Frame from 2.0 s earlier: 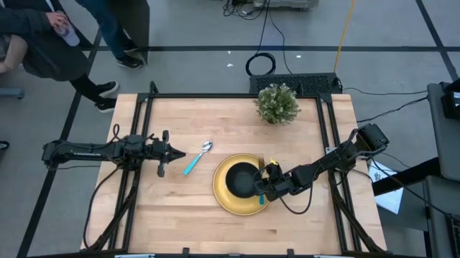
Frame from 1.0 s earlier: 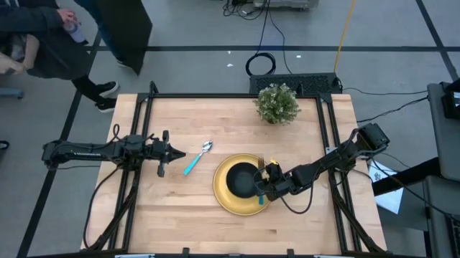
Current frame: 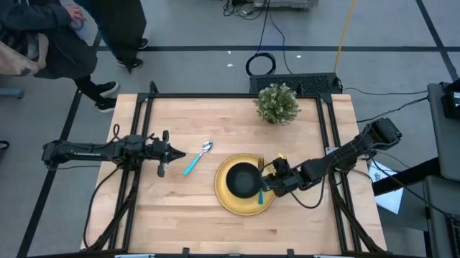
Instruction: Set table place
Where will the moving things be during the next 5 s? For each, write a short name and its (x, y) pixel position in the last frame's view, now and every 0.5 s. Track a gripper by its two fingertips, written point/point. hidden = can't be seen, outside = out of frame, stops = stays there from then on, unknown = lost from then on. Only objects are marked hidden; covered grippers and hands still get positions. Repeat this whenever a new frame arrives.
robot's left gripper: (186, 155)/(186, 156) (186, 155)/(186, 156) (186, 153)/(185, 154) (186, 151)/(186, 152) (186, 151)/(186, 152) (186, 150)/(186, 151) (186, 148)/(186, 149) (185, 148)/(185, 149) (186, 150)/(186, 152) (184, 143)/(185, 148) (189, 148)/(190, 159)
robot's right gripper: (264, 180)/(268, 179) (266, 165)/(269, 163) (268, 149)/(268, 148) (285, 145)/(285, 145) (287, 155)/(287, 155) (285, 151)/(285, 151) (284, 143)/(284, 143) stops

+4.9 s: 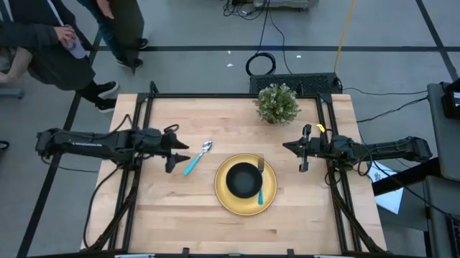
spoon with teal handle: (198, 158) (198, 158) (198, 158) (198, 158) (198, 158) (198, 158) (198, 158) (198, 158) (199, 158) (202, 156) (207, 154)
robot's left gripper: (190, 148)/(191, 158) (186, 150)/(190, 159) (186, 154)/(192, 162) (192, 153)/(197, 161) (189, 156)/(195, 165) (191, 158)/(197, 167) (190, 160)/(196, 169) (191, 160)/(195, 168) (194, 162)/(195, 164) (192, 155)/(193, 157) (193, 153)/(194, 155)

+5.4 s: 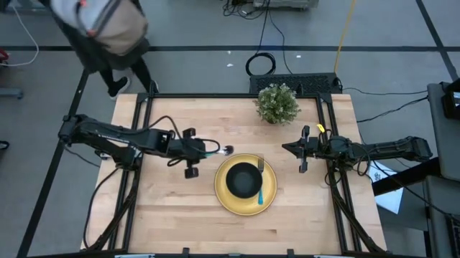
spoon with teal handle: (211, 153) (214, 153) (214, 155) (216, 162) (224, 171) (225, 169) (229, 169) (230, 167) (231, 168) (230, 169) (233, 171)
robot's left gripper: (206, 154)/(206, 157) (210, 152)/(210, 155) (208, 157)/(208, 160) (209, 160)/(209, 163) (217, 167)/(216, 169) (218, 166)/(217, 169) (216, 161)/(215, 163) (222, 159)/(221, 162) (219, 160)/(218, 162) (217, 157)/(215, 159) (222, 163)/(221, 165)

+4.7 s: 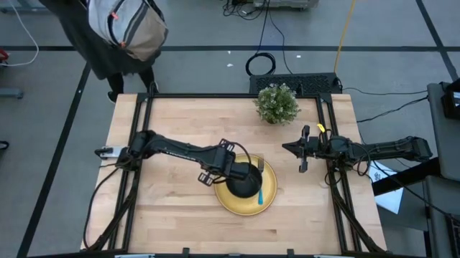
spoon with teal handle: (229, 169) (237, 172) (240, 170) (235, 171) (232, 171) (232, 173) (230, 171) (229, 170) (230, 170) stops
robot's left gripper: (217, 158)/(216, 161) (231, 164)/(230, 167) (234, 163)/(233, 166) (224, 166)/(223, 168) (218, 166)/(217, 168) (219, 167)/(217, 170) (220, 167)/(218, 169) (223, 159)/(222, 161) (225, 162)/(223, 164) (227, 167)/(225, 168) (229, 164)/(227, 166)

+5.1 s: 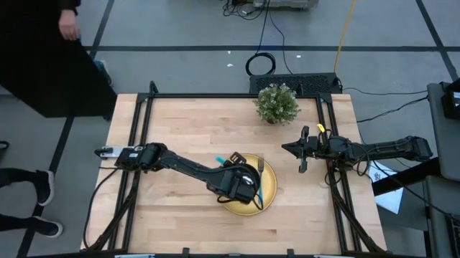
robot's left gripper: (229, 164)/(227, 165) (228, 166)/(227, 168) (226, 165)/(224, 167) (225, 165)/(224, 167) (226, 164)/(223, 167) (226, 164)/(224, 167) (227, 164)/(223, 168) (229, 158)/(222, 166) (229, 158)/(222, 167) (219, 142)/(217, 154) (220, 136)/(220, 136)

